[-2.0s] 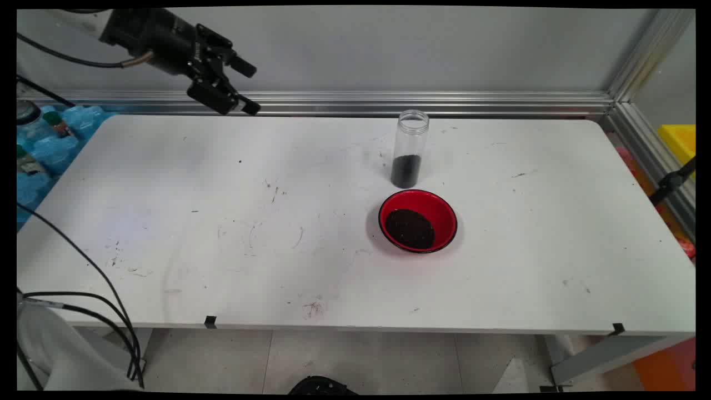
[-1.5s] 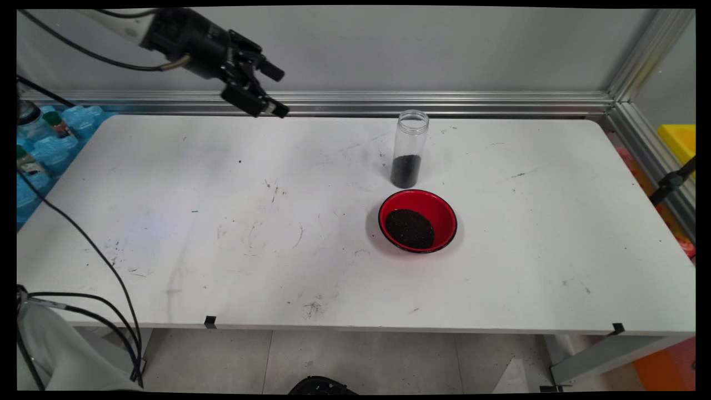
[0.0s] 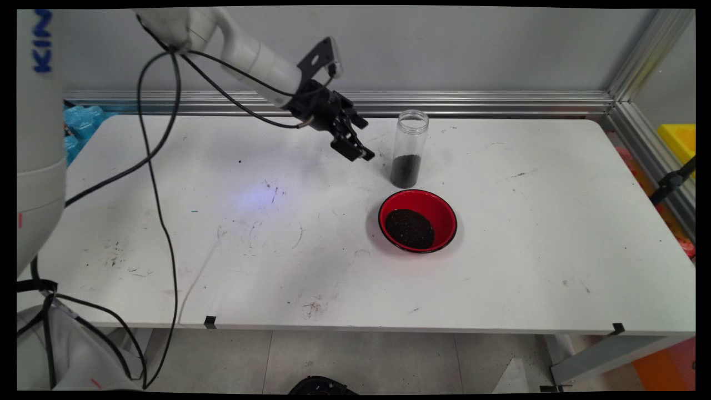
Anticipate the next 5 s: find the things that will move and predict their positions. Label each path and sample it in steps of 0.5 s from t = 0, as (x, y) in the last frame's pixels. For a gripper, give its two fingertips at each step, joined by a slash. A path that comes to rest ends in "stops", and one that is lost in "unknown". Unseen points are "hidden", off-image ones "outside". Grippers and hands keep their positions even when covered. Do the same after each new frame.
clear plastic jar with dark grains: (409, 150) (409, 150) (409, 150) (409, 150) (410, 149) (411, 149) (407, 142) (406, 122) (411, 124) (415, 126) (419, 128)
black two-finger gripper: (372, 157)/(366, 124) (385, 163)/(379, 132) (398, 170)/(392, 140) (404, 174)/(400, 144) (410, 173)/(406, 149) (415, 171)/(412, 154) (412, 165)/(408, 148) (409, 147)/(406, 123) (413, 147)/(412, 118) (418, 147)/(419, 113) (421, 146)/(424, 110)

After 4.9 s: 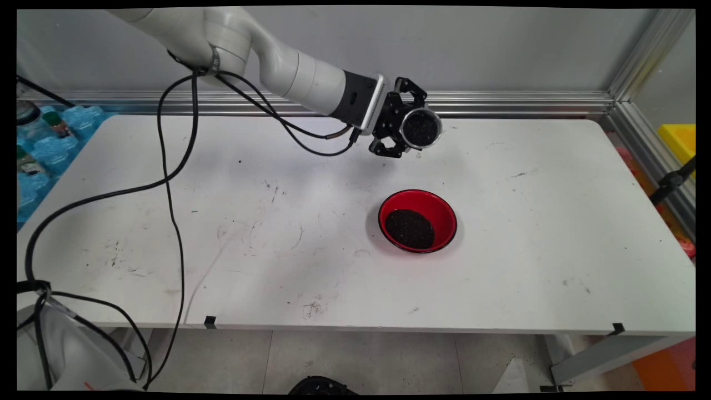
clear plastic jar with dark grains: (419, 128) (419, 129) (419, 130) (419, 133) (421, 139) (423, 141) (426, 143) (430, 143) (434, 142) stops
black two-finger gripper: (421, 147)/(423, 110) (423, 143)/(427, 110) (424, 140)/(431, 109) (426, 137)/(434, 110) (429, 136)/(437, 114) (433, 134)/(441, 117) (437, 132)/(445, 120) (443, 129)/(452, 122) (449, 124)/(458, 122) (452, 119)/(461, 120) (455, 115)/(462, 118)

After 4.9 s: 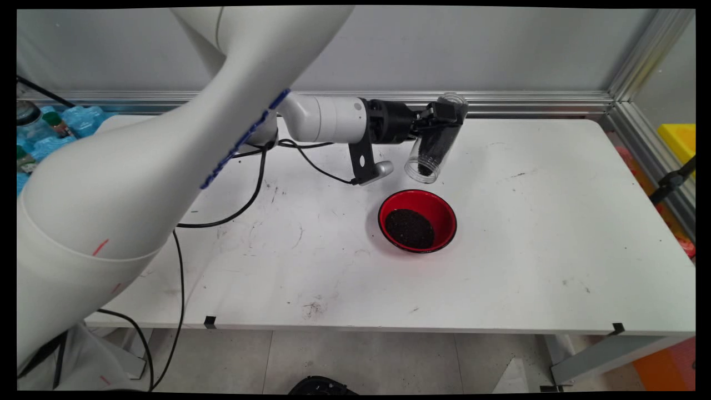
black two-finger gripper: (454, 116)/(462, 118) (455, 113)/(463, 117) (458, 112)/(466, 117) (462, 111)/(469, 118) (464, 109)/(472, 119) stops

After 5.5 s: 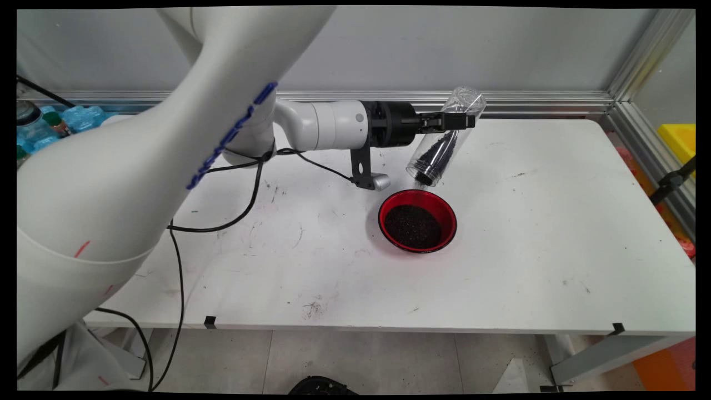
clear plastic jar with dark grains: (447, 137) (447, 136) (445, 136) (443, 136) (441, 136) (437, 133) (433, 128) (429, 123) (426, 109) (431, 83) (445, 46)
black two-finger gripper: (468, 110)/(475, 121) (467, 109)/(474, 120) (465, 108)/(473, 118) (463, 109)/(471, 117) (458, 112)/(467, 114) (452, 114)/(462, 109) (445, 115)/(457, 102) (439, 116)/(452, 95) (435, 111)/(449, 84) (440, 96)/(454, 60) (457, 71)/(472, 25)

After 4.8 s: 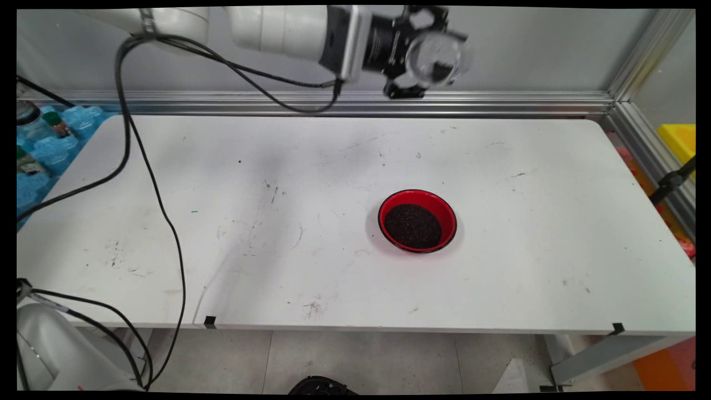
clear plastic jar with dark grains: (440, 59) (447, 37) (431, 59) (420, 76) (417, 81) (419, 87) (427, 97) (427, 117) (423, 132) (421, 143) (418, 148)
black two-finger gripper: (450, 80)/(464, 39) (460, 66)/(475, 17) (441, 89)/(454, 44) (427, 106)/(435, 62) (421, 111)/(424, 71) (420, 118)/(418, 82) (427, 128)/(424, 98) (429, 145)/(425, 118) (426, 159)/(422, 134) (424, 168)/(419, 145) (421, 176)/(417, 150)

